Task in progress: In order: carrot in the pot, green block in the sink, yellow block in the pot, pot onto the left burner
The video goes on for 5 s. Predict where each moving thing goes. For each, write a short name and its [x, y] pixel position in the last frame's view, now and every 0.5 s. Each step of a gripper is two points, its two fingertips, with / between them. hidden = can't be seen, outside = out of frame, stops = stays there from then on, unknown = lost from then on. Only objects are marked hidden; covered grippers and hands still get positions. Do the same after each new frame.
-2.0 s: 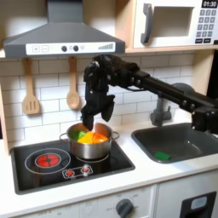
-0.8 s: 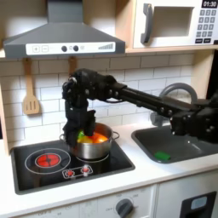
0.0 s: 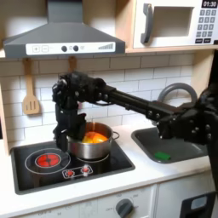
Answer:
steel pot: [90, 140] [90, 140] [91, 140] [93, 139] [94, 139] [96, 140] [97, 141] [95, 132] [82, 131] [67, 137] [57, 145]
toy carrot: [93, 138] [93, 138] [95, 136] [96, 136] [97, 136] [99, 137] [99, 138] [96, 129] [84, 129] [69, 134] [60, 142]
yellow block: [85, 141] [85, 141] [90, 141] [93, 141] [93, 141] [95, 142] [94, 143] [90, 133] [78, 133] [64, 139] [54, 147]
gripper: [63, 147]/[76, 138] [61, 150]/[74, 140] [68, 151]/[81, 141] [71, 156]/[83, 147] [77, 153]/[82, 150] [80, 151]/[80, 151] [81, 151]/[81, 151] [77, 140]/[77, 140] [62, 139]/[63, 138] [47, 149]/[47, 149] [38, 159]/[39, 158]

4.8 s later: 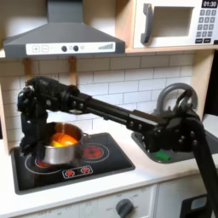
steel pot: [59, 143] [56, 147] [53, 147] stops
toy carrot: [61, 140] [59, 144] [56, 143] stops
yellow block: [56, 145] [53, 149] [50, 149] [51, 149] [52, 150] stops
gripper: [40, 155]/[40, 155] [38, 159]/[38, 159] [35, 157]/[35, 157] [36, 156]/[36, 156] [37, 159]/[37, 158] [37, 158]/[41, 154] [40, 132]/[54, 121] [48, 119]/[62, 110] [49, 120]/[63, 110] [58, 110]/[73, 100] [57, 88]/[73, 79]

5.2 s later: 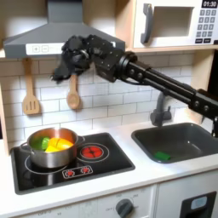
gripper: [58, 77]/[75, 69] [63, 66]/[79, 60] [70, 60]/[78, 57] [78, 38]/[78, 38] [74, 39]/[74, 39] [72, 46]/[72, 46] [70, 53]/[70, 53] [70, 54]/[70, 54] [80, 63]/[80, 63] [71, 85]/[71, 85] [81, 113]/[81, 113]

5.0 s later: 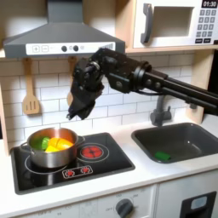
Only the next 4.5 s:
gripper: [81, 113]/[81, 113] [93, 129]/[93, 129] [88, 142]/[88, 142] [89, 152]/[89, 152] [88, 158]/[88, 158] [87, 159]/[87, 159] [90, 167]/[90, 167] [90, 168]/[90, 168] [90, 156]/[90, 156] [78, 138]/[82, 134]

